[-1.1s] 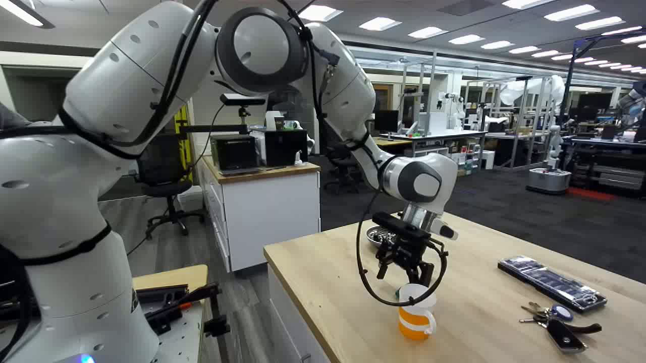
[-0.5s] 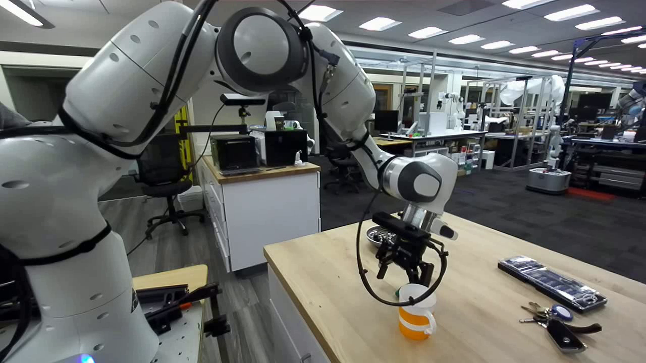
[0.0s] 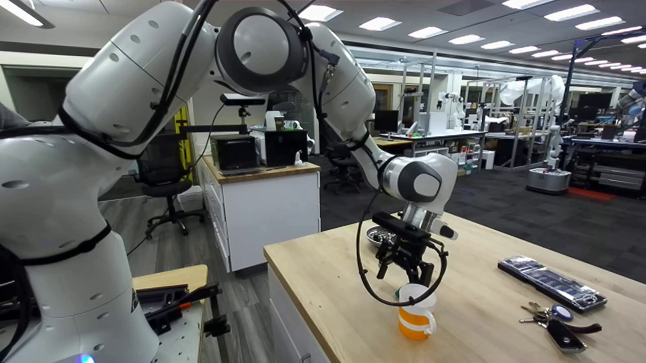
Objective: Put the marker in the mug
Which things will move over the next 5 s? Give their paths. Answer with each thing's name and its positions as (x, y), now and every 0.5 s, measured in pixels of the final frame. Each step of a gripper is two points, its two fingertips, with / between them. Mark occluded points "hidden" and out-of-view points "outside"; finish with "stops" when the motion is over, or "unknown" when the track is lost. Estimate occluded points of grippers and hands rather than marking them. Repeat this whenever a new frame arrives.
gripper: (406, 299)/(381, 280) (412, 294)/(385, 276) (428, 279)/(400, 264) (426, 289)/(399, 273) (420, 290)/(394, 274) (417, 291)/(392, 275) (409, 289)/(394, 279) (405, 277)/(402, 276) (407, 282)/(398, 276) (413, 289)/(391, 275) (409, 295)/(390, 282)

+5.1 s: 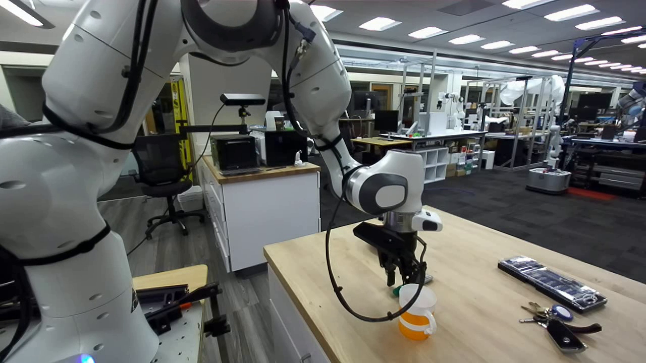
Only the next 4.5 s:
marker with green cap: (412, 286) (413, 275) (415, 263) (414, 251) (418, 242) (412, 252) (404, 264) (399, 275) (398, 285) (407, 298)
gripper: (406, 295)/(391, 285) (401, 292)/(394, 288) (408, 280)/(401, 277) (409, 259)/(402, 256) (411, 246)/(403, 244) (406, 251)/(397, 248) (397, 263)/(388, 259) (393, 272)/(383, 267) (394, 284)/(384, 278) (405, 294)/(392, 286)

